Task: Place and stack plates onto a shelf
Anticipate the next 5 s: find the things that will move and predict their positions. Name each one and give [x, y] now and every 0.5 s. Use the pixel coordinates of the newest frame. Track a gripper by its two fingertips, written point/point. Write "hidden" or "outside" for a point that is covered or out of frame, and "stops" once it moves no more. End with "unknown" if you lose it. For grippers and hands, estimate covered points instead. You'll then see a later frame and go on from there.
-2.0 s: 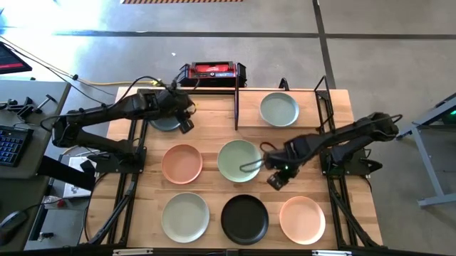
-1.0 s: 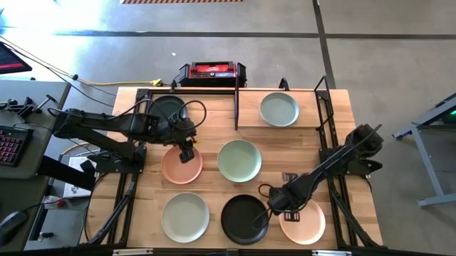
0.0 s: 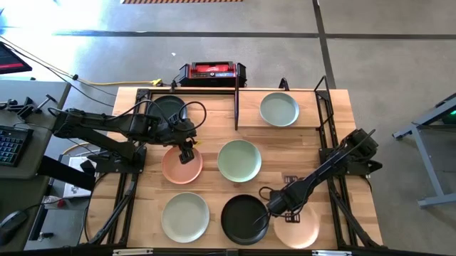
light peach plate: [296, 225] [294, 225] [288, 196] [282, 167] [276, 137] [278, 124] [280, 111] [281, 106] stops
robot's left gripper: [197, 136]/[198, 142] [197, 136]/[198, 142] [197, 136]/[199, 142] [196, 130]/[199, 136] [194, 120]/[197, 126] [190, 108]/[193, 113] [187, 103]/[191, 109] stops
robot's right gripper: [290, 203]/[290, 202] [295, 202]/[295, 202] [303, 190]/[303, 190] [299, 166]/[299, 166] [297, 134]/[297, 134] [301, 108]/[301, 108] stops

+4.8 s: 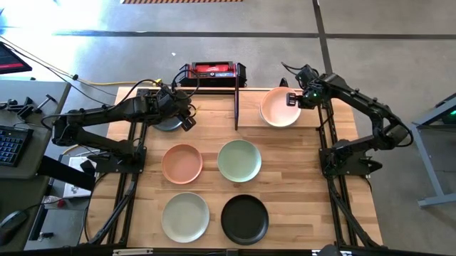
robot's left gripper: [186, 101]/[190, 107] [186, 102]/[190, 107] [186, 102]/[190, 107] [186, 102]/[190, 107] [186, 102]/[190, 107] [186, 101]/[190, 107] [187, 101]/[191, 106] [189, 100]/[193, 105] [187, 116]/[191, 120] [176, 148]/[179, 153] [170, 168]/[171, 174]
robot's right gripper: [299, 108]/[299, 108] [301, 107]/[301, 107] [298, 108]/[298, 108] [297, 107]/[301, 108] [286, 117]/[290, 118] [282, 125]/[287, 125] [283, 127]/[288, 127] [283, 129]/[287, 128] [281, 130]/[285, 129] [276, 140]/[280, 139] [271, 151]/[276, 150]

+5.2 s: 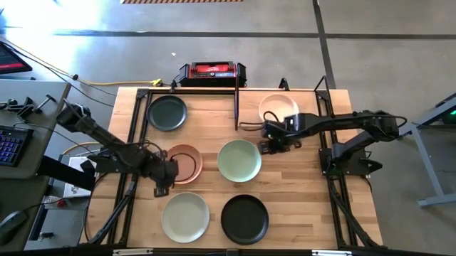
salmon pink plate: [182, 164] [182, 164] [182, 164] [181, 163] [181, 163] [182, 160] [185, 151] [188, 143] [192, 136] [198, 134] [204, 133]
robot's left gripper: [171, 174]/[171, 181] [170, 177]/[169, 183] [172, 177]/[171, 183] [172, 179]/[171, 184] [172, 182]/[172, 182] [174, 182]/[174, 183] [178, 178]/[178, 178] [174, 162]/[174, 162] [177, 156]/[177, 156] [182, 151]/[182, 151] [190, 149]/[190, 149]
robot's right gripper: [268, 153]/[273, 152] [264, 154]/[268, 154] [264, 154]/[268, 153] [264, 154]/[268, 153] [263, 154]/[267, 154] [248, 154]/[251, 153] [231, 144]/[233, 143] [226, 119]/[227, 118] [234, 110]/[237, 108] [224, 130]/[228, 128] [225, 130]/[228, 128]

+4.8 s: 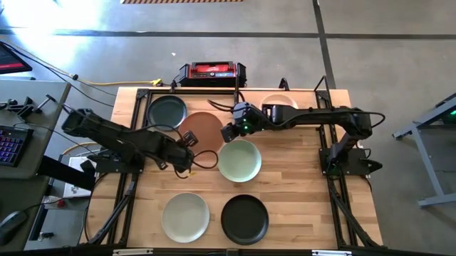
salmon pink plate: [202, 134] [209, 133] [209, 133] [209, 134] [215, 133] [230, 124] [248, 115] [265, 110] [277, 107] stops
robot's left gripper: [186, 149]/[186, 149] [195, 150]/[195, 150] [196, 150]/[196, 151] [197, 151]/[195, 154] [198, 145]/[195, 152] [204, 134]/[203, 142] [199, 106]/[201, 114] [192, 93]/[196, 100] [188, 87]/[193, 93] stops
robot's right gripper: [223, 131]/[227, 129] [227, 130]/[230, 128] [229, 128]/[229, 128] [229, 129]/[229, 129] [235, 127]/[235, 127] [249, 111]/[249, 111] [270, 99]/[270, 99] [291, 87]/[291, 87] [295, 102]/[295, 102] [299, 102]/[299, 102] [298, 102]/[300, 102]

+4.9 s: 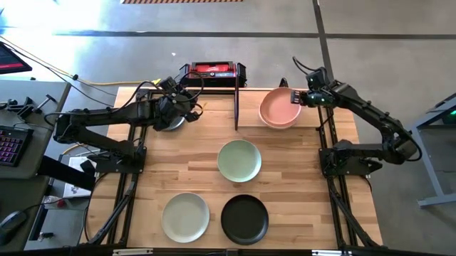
robot's right gripper: [299, 101]/[300, 101] [294, 104]/[296, 105] [274, 118]/[276, 118] [259, 124]/[261, 123] [259, 123]/[261, 122] [266, 123]/[268, 123] [265, 116]/[267, 116] [260, 99]/[262, 100] [260, 91]/[262, 91] [258, 107]/[260, 106] [262, 108]/[264, 107]

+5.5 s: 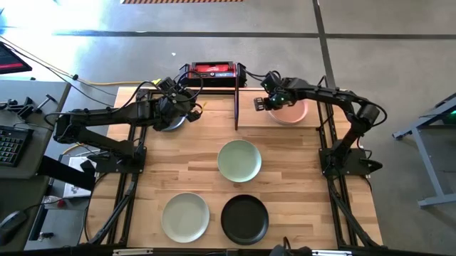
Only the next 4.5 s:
light peach plate: [288, 107] [294, 107] [300, 106] stops
salmon pink plate: [288, 106] [294, 105] [300, 105] stops
robot's left gripper: [188, 85]/[193, 91] [188, 85]/[193, 92] [188, 85]/[193, 92] [187, 86]/[193, 92] [178, 100]/[183, 105] [170, 113]/[175, 117] [171, 122]/[177, 126] [172, 127]/[176, 131] [173, 130]/[175, 132] [178, 131]/[178, 131]
robot's right gripper: [266, 108]/[268, 107] [272, 109]/[274, 109] [278, 111]/[280, 111] [273, 104]/[275, 104] [267, 71]/[269, 69] [271, 62]/[273, 61] [272, 65]/[274, 63] [272, 65]/[274, 63] [272, 65]/[274, 63] [275, 69]/[277, 68]

